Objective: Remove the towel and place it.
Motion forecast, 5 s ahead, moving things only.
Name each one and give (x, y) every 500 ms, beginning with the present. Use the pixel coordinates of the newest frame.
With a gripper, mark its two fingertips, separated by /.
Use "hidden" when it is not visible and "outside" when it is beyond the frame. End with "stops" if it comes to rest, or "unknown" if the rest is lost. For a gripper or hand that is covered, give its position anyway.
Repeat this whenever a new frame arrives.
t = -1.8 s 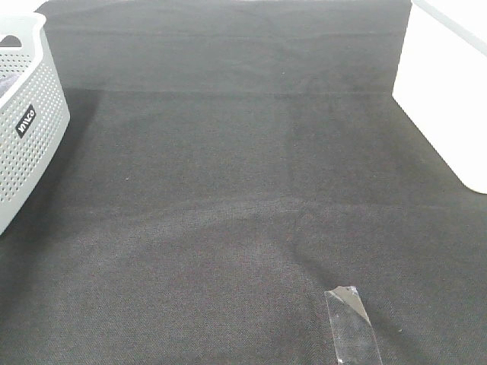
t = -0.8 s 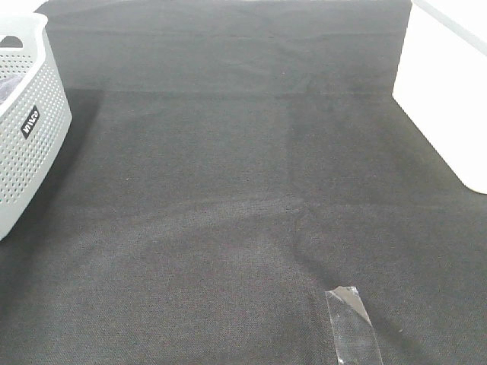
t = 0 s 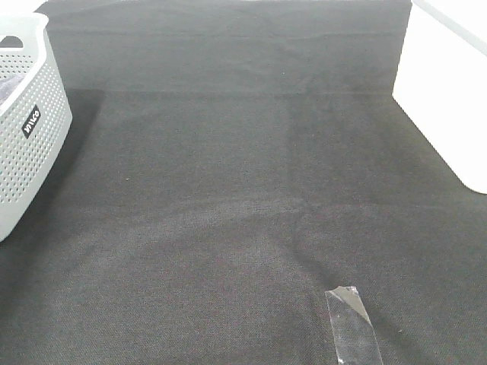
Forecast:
brown towel: hidden hidden hidden hidden (14, 52) (70, 47) (77, 45) (84, 46) (92, 48) (94, 49) (97, 51)
right gripper: outside outside outside outside outside outside (349, 45)/(356, 22) (265, 66)/(275, 37) (180, 87)/(195, 51) (170, 77)/(188, 48) (189, 66)/(197, 51)

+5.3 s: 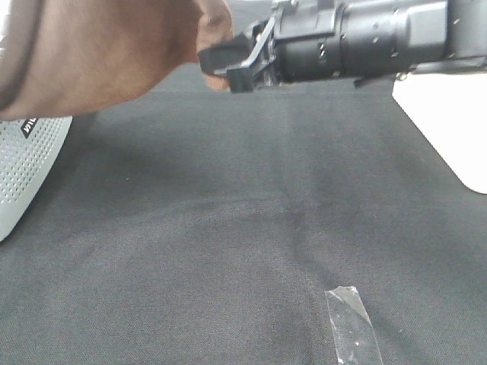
brown towel: (99, 52) (127, 77) (158, 69) (193, 79) (200, 71) (209, 60) (232, 56) (233, 59) (234, 59) (234, 58) (230, 64)
right gripper: (199, 61)/(202, 53) (213, 79)/(213, 73) outside outside outside outside outside outside outside outside outside

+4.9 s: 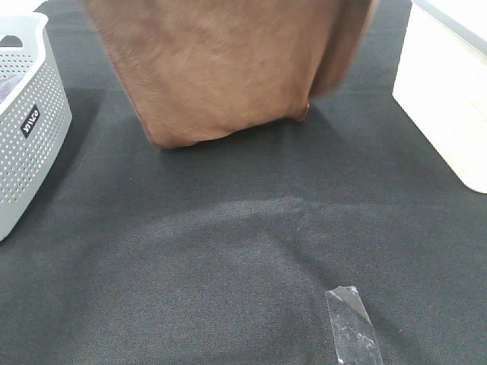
brown towel: (227, 61) (243, 104) (252, 170) (232, 231) (219, 261) (219, 263) (219, 266) stops

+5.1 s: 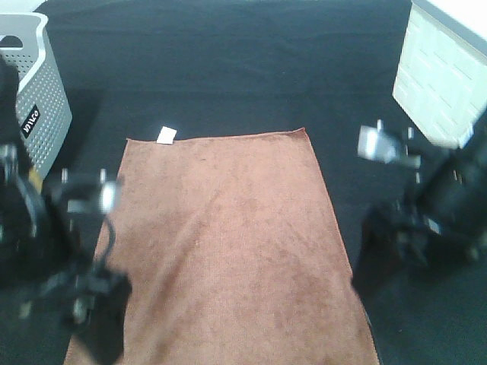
brown towel: (223, 266) (223, 266) (223, 266) (223, 266) (223, 266) (223, 266) (223, 266) (224, 258) (224, 248) (228, 235) (231, 221)
left gripper: (34, 357)/(110, 363) (62, 207)/(129, 212) (81, 156)/(140, 156) (91, 159)/(144, 156) (106, 161)/(148, 158) (125, 161)/(151, 160) (143, 161)/(154, 161) (151, 142)/(157, 143) (155, 116)/(161, 117) (157, 91)/(162, 92) (158, 66)/(164, 67)
right gripper: (358, 294)/(420, 287) (343, 177)/(402, 175) (328, 129)/(383, 132) (309, 133)/(357, 139) (295, 140)/(333, 146) (288, 141)/(312, 143) (280, 141)/(292, 141) (283, 123)/(290, 122) (289, 98)/(295, 97) (293, 71)/(300, 71) (298, 45)/(304, 46)

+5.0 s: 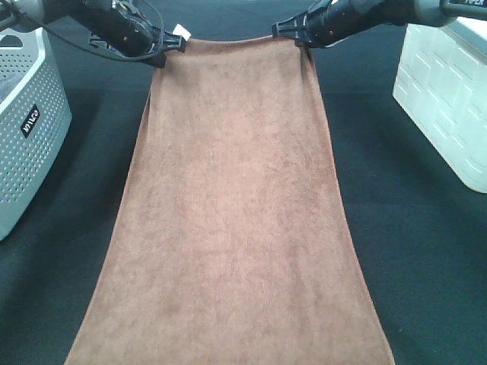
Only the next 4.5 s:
brown towel: (231, 221) (232, 219) (232, 227) (232, 237) (232, 241) stops
left gripper: (158, 66)/(164, 67) (162, 56)/(167, 57) (164, 73)/(170, 73) (168, 98)/(173, 96) (170, 100)/(176, 98) (170, 101)/(180, 98) outside outside outside outside
right gripper: (298, 45)/(304, 46) (299, 44)/(305, 46) (297, 61)/(303, 63) (294, 78)/(300, 80) (296, 89)/(303, 92) (288, 97)/(301, 100) outside outside outside outside

